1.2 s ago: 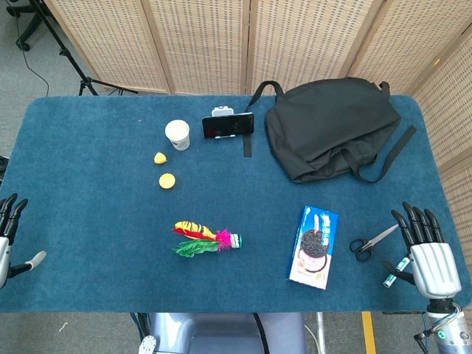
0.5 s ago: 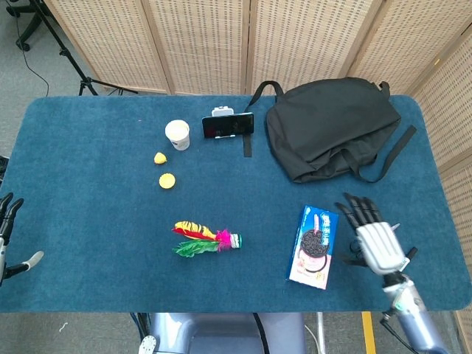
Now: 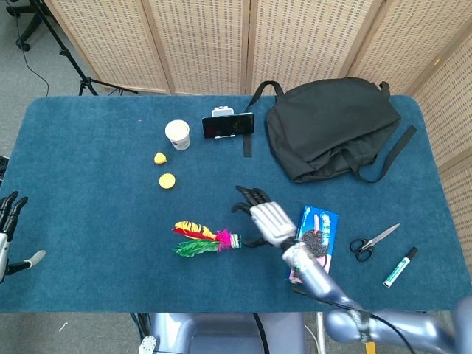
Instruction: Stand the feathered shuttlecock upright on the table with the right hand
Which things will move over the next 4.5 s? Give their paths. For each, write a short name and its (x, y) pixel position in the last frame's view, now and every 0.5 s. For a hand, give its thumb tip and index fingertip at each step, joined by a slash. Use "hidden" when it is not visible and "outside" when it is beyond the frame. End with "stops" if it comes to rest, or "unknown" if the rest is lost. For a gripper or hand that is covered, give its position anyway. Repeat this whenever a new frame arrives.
colorful feathered shuttlecock: (207, 239) (207, 239) (207, 239) (205, 239) (197, 232) (201, 217) (210, 223) (217, 228) (221, 228) (221, 228)
right robot hand: (243, 243)/(232, 211) (204, 240)/(197, 217) (198, 237)/(195, 224) (194, 237)/(193, 230) (193, 232)/(191, 224) (211, 223)/(208, 215) (222, 225)/(216, 213) (234, 228)/(227, 196) (288, 231)/(282, 176) (352, 233)/(347, 182)

